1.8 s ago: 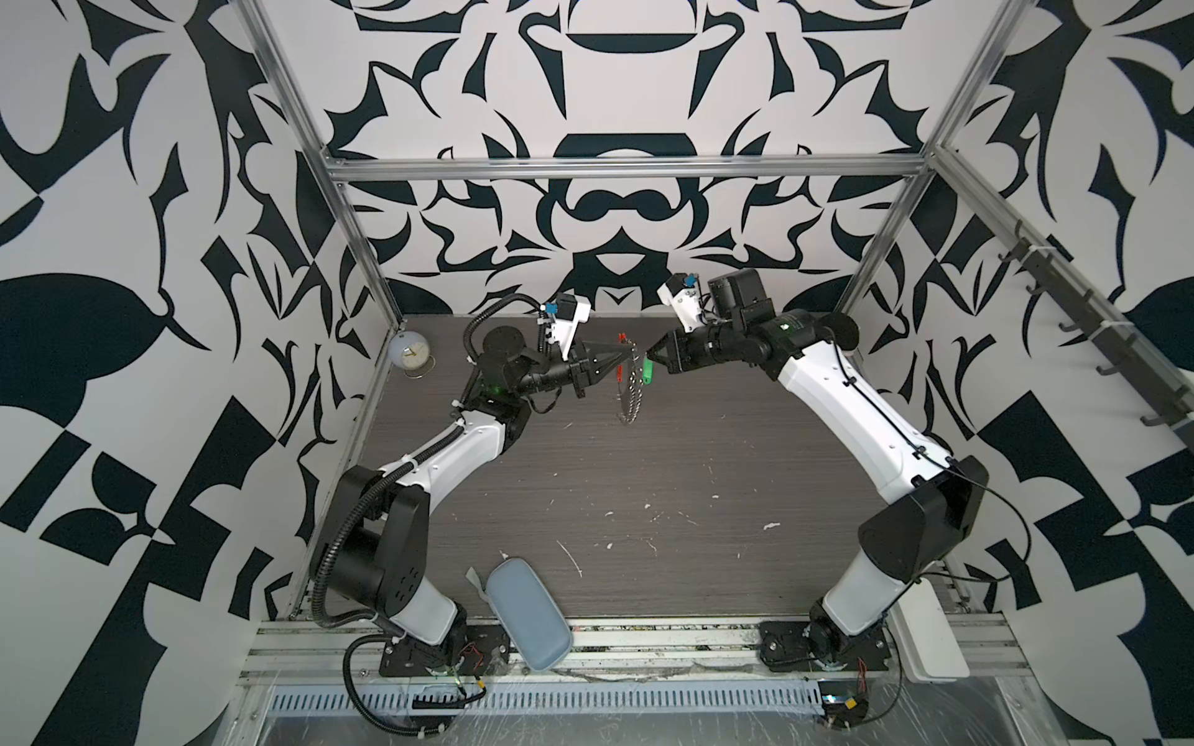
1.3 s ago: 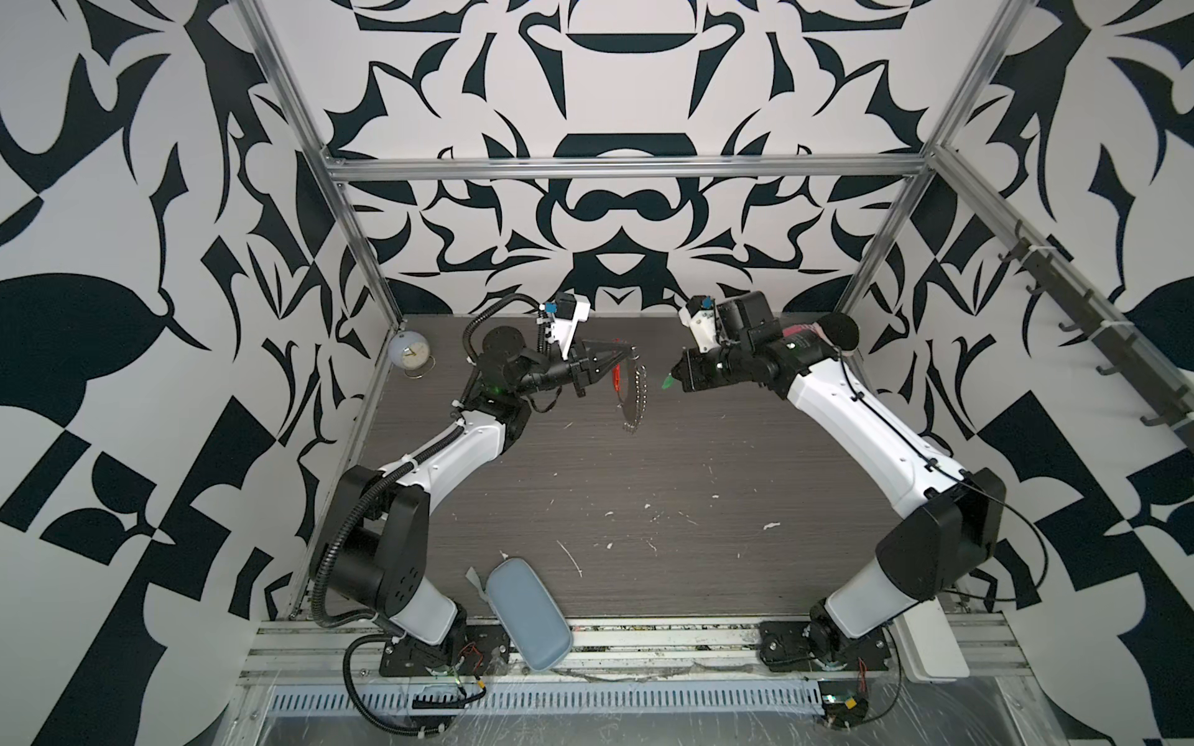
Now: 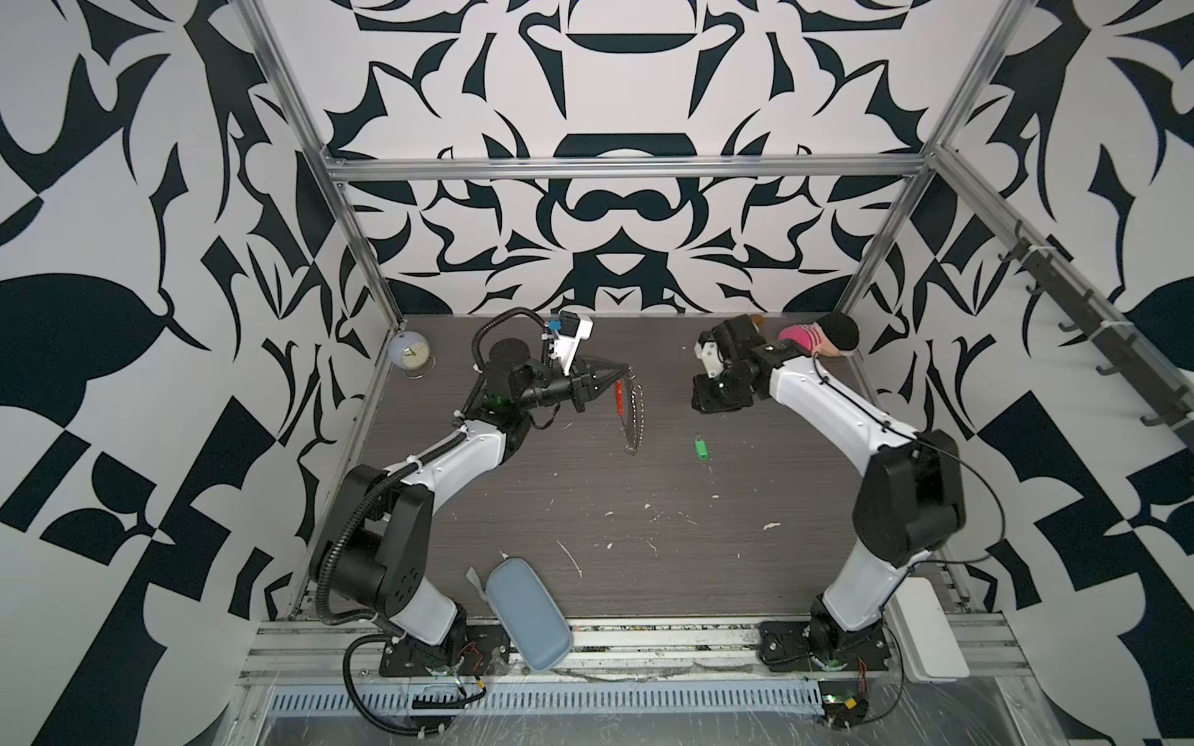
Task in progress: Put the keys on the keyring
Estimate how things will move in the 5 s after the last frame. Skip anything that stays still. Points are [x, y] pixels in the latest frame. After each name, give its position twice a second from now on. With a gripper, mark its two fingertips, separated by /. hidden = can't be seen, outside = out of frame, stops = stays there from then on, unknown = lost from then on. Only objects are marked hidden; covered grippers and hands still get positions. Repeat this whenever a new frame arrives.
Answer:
large metal keyring with red grip: [629, 407] [630, 397] [629, 404] [635, 428] [638, 439] stops
left gripper: [629, 366]/[629, 369] [631, 363]/[631, 366] [631, 367]/[631, 371] [648, 386]/[647, 390] [666, 400]/[664, 403] [660, 396]/[658, 402] [648, 381]/[646, 390] [650, 396]/[646, 405] [649, 405]/[644, 413] [651, 407]/[645, 414] [655, 415]/[647, 421]
right gripper: [692, 403]/[700, 408] [654, 363]/[654, 367] [651, 378]/[651, 381] [685, 412]/[685, 416] [697, 429]/[698, 433] stops

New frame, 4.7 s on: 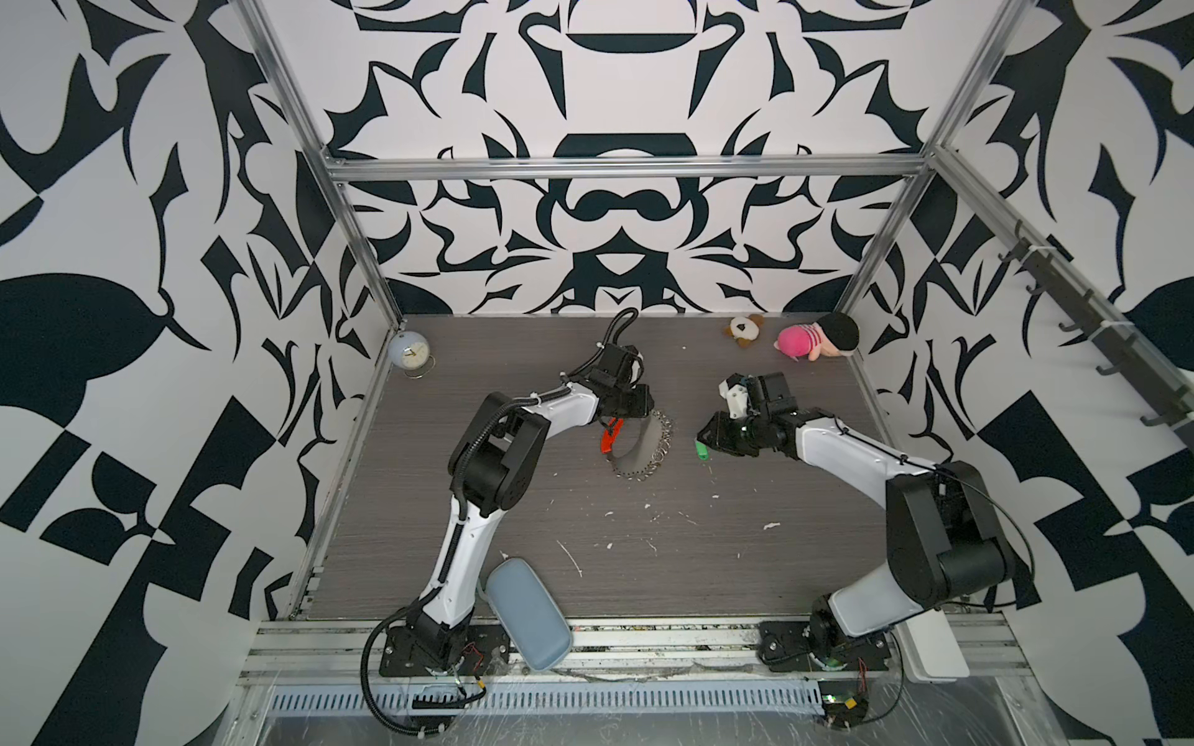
large metal keyring with red grip: [636, 440] [636, 440] [636, 440] [636, 440] [633, 457] [623, 341] [657, 346] [645, 342] [620, 329] [647, 366] [642, 355]
left gripper: [653, 407]/[645, 414] [657, 421]/[649, 427] [657, 416]/[649, 421] [659, 418]/[651, 423] [646, 435]/[640, 437] [627, 350]/[628, 354] [634, 318]/[634, 322] [621, 317]/[623, 320] [623, 314]/[625, 318] [632, 332]/[632, 336] [632, 325]/[632, 329]
right gripper: [696, 436]/[698, 440] [696, 436]/[698, 440] [696, 436]/[698, 440] [696, 436]/[698, 440] [701, 429]/[702, 432] [687, 350]/[687, 353] [650, 321]/[650, 325] [636, 332]/[636, 336] [661, 319]/[661, 325] [651, 313]/[651, 317] [646, 309]/[646, 312]

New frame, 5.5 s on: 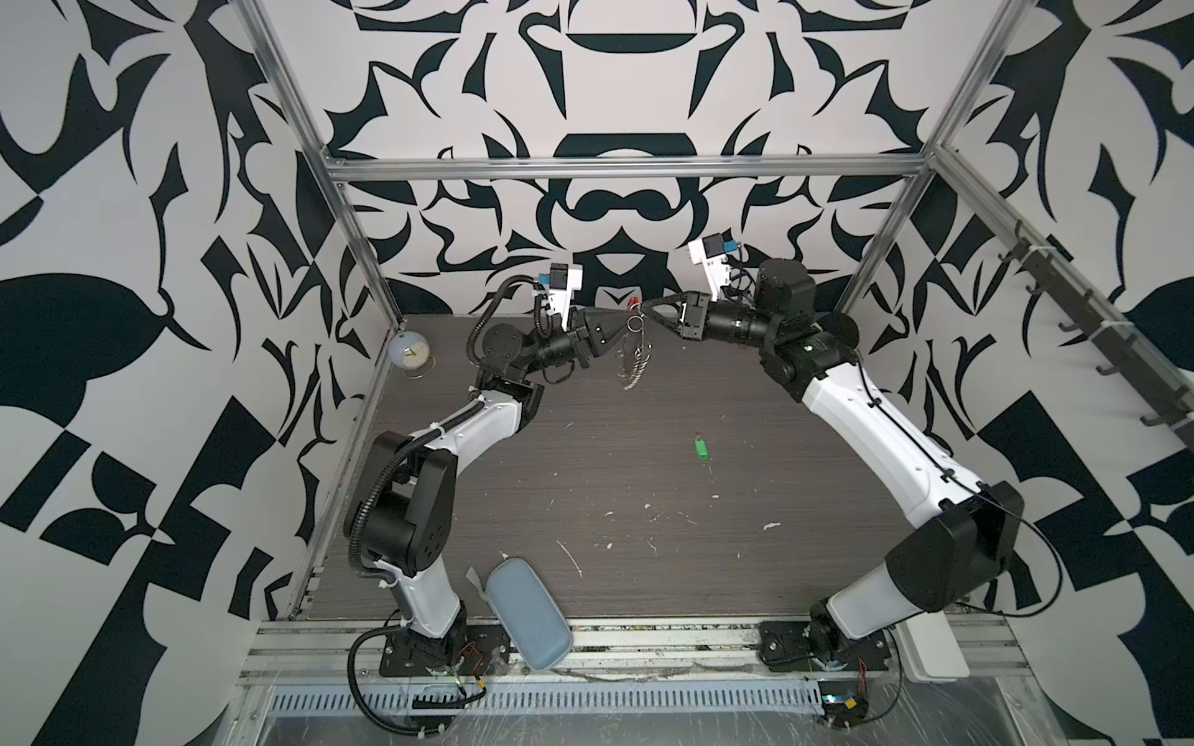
large metal keyring with red grip: [636, 345] [634, 347] [636, 360] [653, 397] [656, 380] [636, 403] [634, 399] [644, 394] [653, 388] [642, 352] [634, 332]
left gripper: [631, 319]/[631, 323] [627, 315]/[627, 321] [621, 343]/[629, 354] [627, 338]/[632, 352] [632, 343]/[638, 359] [637, 350]/[640, 361] [638, 352]/[640, 360] [638, 353]/[639, 359] [638, 354]/[638, 358] [636, 324]/[638, 329] [633, 301]/[636, 306]
right gripper: [642, 304]/[642, 308] [638, 306]/[638, 310] [649, 315]/[649, 319] [651, 352]/[653, 356] [646, 358]/[648, 361] [643, 356]/[645, 360] [642, 352]/[644, 356] [639, 350]/[641, 353] [636, 347]/[638, 351] [652, 324]/[653, 341] [655, 305]/[655, 333]

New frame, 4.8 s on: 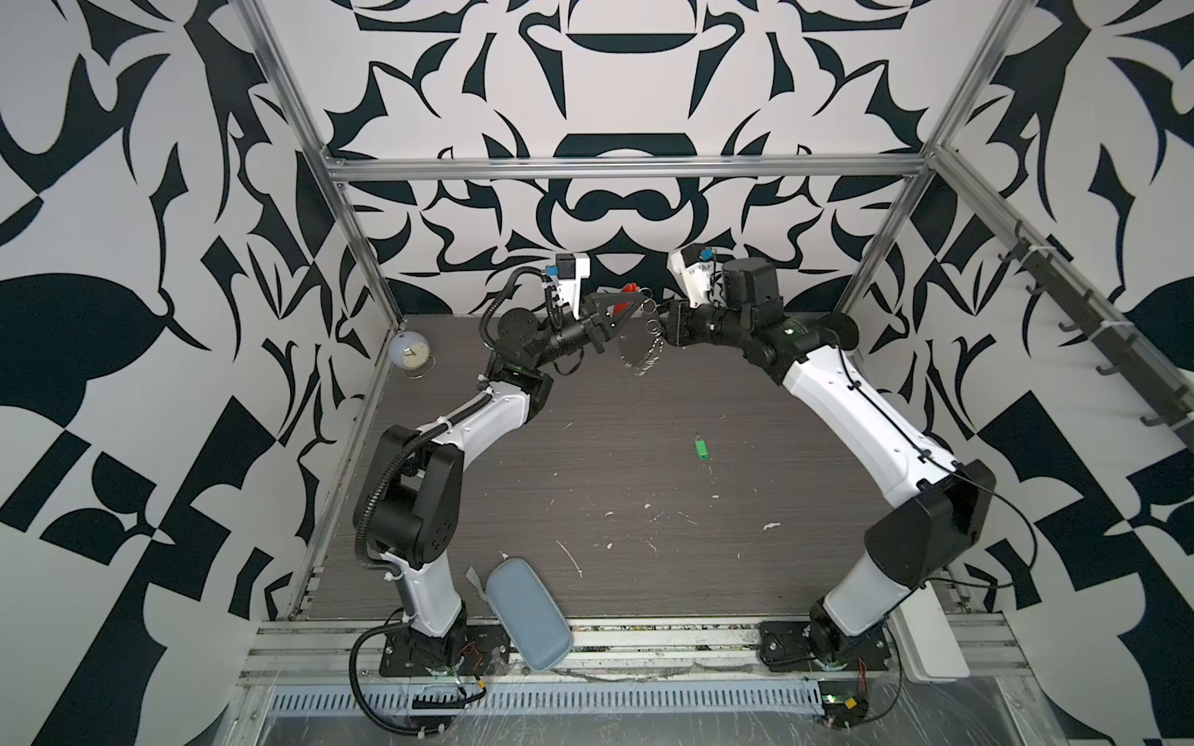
large metal keyring with red grip: [638, 330] [629, 336] [629, 349] [640, 357] [647, 346] [643, 329] [635, 326] [644, 343] [638, 350] [646, 333] [654, 341]
left gripper: [632, 302]/[636, 308] [634, 300]/[636, 304] [638, 298]/[640, 302] [648, 315]/[649, 319] [653, 322]/[654, 326] [648, 314]/[650, 318] [645, 300]/[647, 304] [648, 298]/[649, 301] [649, 304]/[651, 307] stops
right gripper: [659, 306]/[659, 332] [649, 304]/[649, 334] [651, 310]/[651, 332] [653, 314]/[654, 323] [648, 320]/[650, 327] [640, 333]/[642, 339] [639, 330]/[641, 336] [636, 328]/[638, 334] [635, 338]/[637, 343] [662, 317]/[664, 322] [668, 298]/[669, 304]

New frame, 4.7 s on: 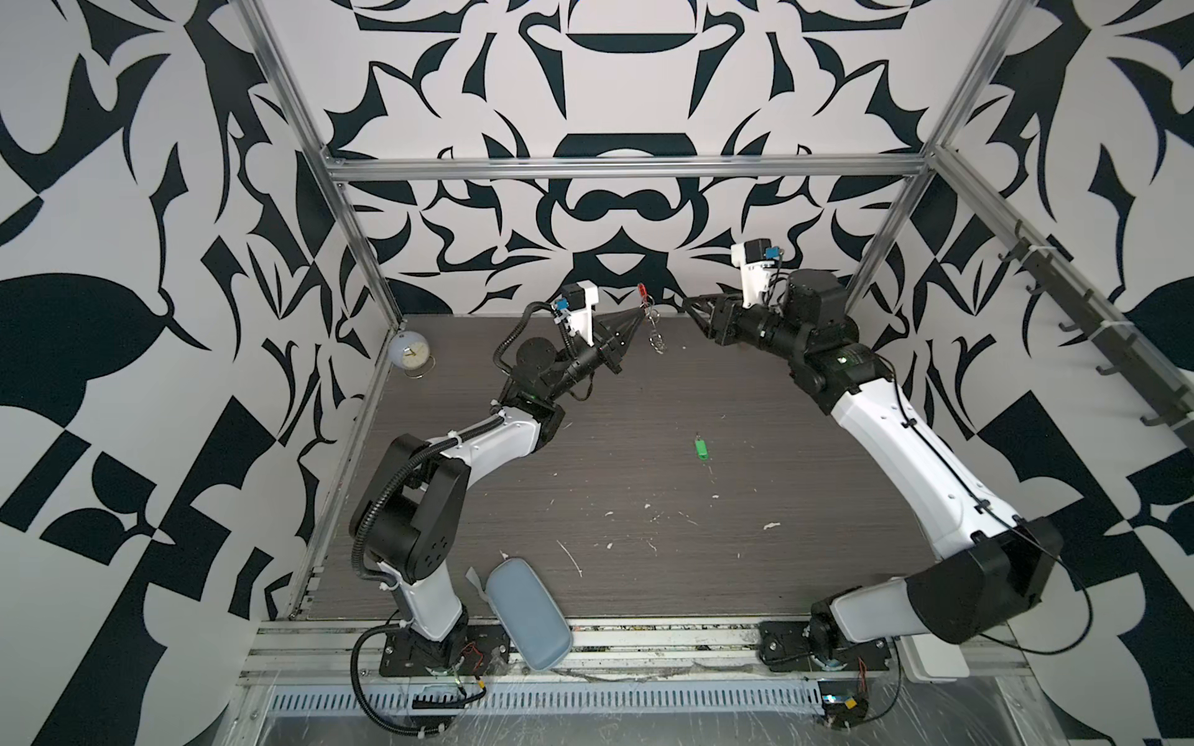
large metal keyring with red grip: [653, 321] [655, 354] [648, 351] [641, 352] [640, 349] [640, 345] [637, 358] [638, 374] [635, 383] [622, 379] [623, 383]
left gripper: [645, 310]/[647, 313] [649, 315]/[651, 319] [639, 320]/[644, 326] [628, 319]/[637, 328] [625, 312]/[634, 322] [630, 309]/[636, 317] [633, 316]/[635, 323] [629, 327]/[631, 336] [623, 340]/[626, 352] [620, 344]/[620, 355] [615, 340]/[616, 351]
right gripper: [681, 300]/[683, 306] [660, 297]/[660, 302] [650, 297]/[650, 302] [644, 298]/[644, 303] [642, 300]/[642, 304] [642, 302]/[642, 305] [637, 310]/[637, 313] [634, 326]/[635, 330] [631, 345]/[633, 348] stops

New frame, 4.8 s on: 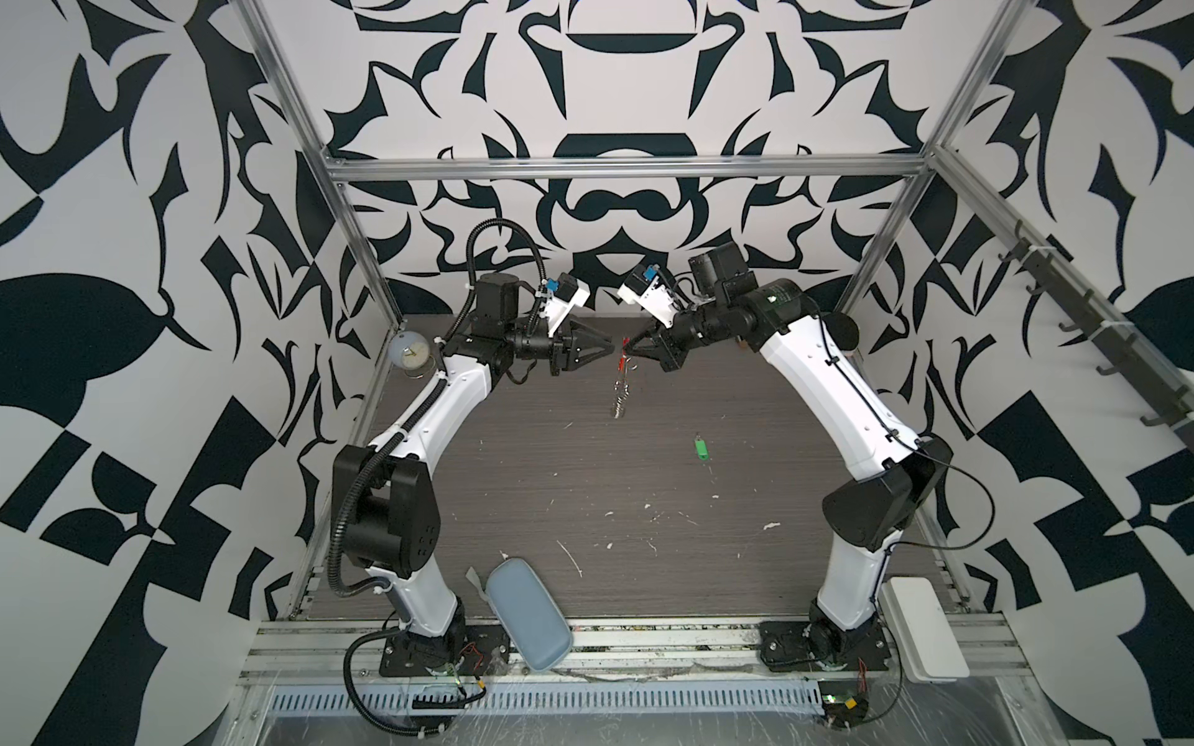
large metal keyring with red grip: [621, 380] [627, 388] [625, 387] [624, 387] [624, 371] [623, 348] [623, 343] [627, 339] [616, 364] [601, 371] [599, 373]
left gripper: [612, 339]/[614, 351] [619, 341]/[619, 351] [619, 344]/[619, 352] [619, 346]/[619, 351] [619, 339]/[619, 342] [619, 319]/[620, 323] [622, 307]/[624, 311] [623, 311]/[625, 315] [614, 336]/[616, 339] [599, 343]/[601, 347] [598, 345]/[600, 349]
right gripper: [623, 347]/[625, 351] [621, 343]/[623, 347] [617, 340]/[619, 344] [616, 338]/[618, 342] [631, 333]/[632, 338] [644, 323]/[645, 331] [636, 314]/[638, 323] [657, 326]/[659, 332] [703, 436]/[705, 442] [700, 444]/[705, 449] [699, 445]/[704, 449]

